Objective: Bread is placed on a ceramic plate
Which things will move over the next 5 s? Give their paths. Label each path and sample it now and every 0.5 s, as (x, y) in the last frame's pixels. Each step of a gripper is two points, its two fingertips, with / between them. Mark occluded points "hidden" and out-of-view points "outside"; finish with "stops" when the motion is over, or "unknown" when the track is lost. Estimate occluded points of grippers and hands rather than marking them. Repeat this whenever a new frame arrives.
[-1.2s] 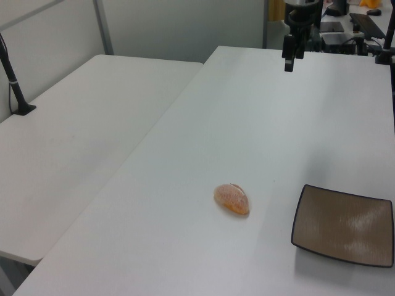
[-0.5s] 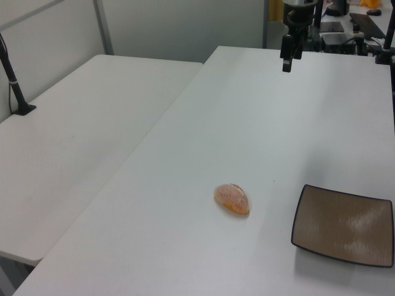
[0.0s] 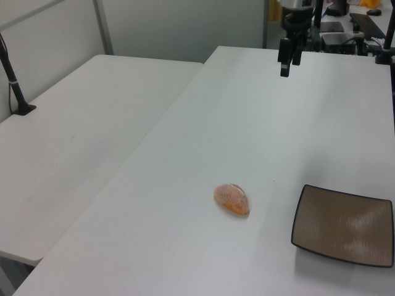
sugar-dusted bread: (232, 199) (232, 199) (232, 199) (232, 199) (232, 198) (232, 196) (233, 177) (268, 163) (312, 183) (338, 208) (344, 222)
gripper: (295, 66)/(285, 77) (277, 100)/(260, 110) (264, 147)/(244, 158) (251, 173)/(230, 187) (245, 185)/(224, 201) (237, 192)/(227, 200) (230, 173)/(219, 179) (271, 150)/(264, 158) (314, 176)/(310, 187) (340, 204)/(340, 217) (342, 201)/(343, 230)

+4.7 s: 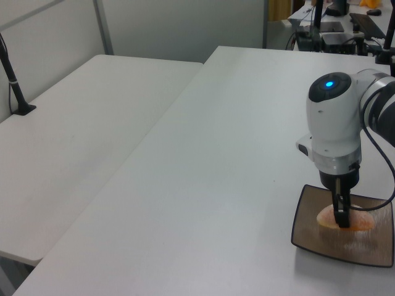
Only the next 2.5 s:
gripper: (344, 210)/(344, 226) (340, 199)/(340, 228) (324, 181)/(320, 207) (303, 111)/(296, 131) (300, 77)/(293, 93) (303, 60)/(296, 72)

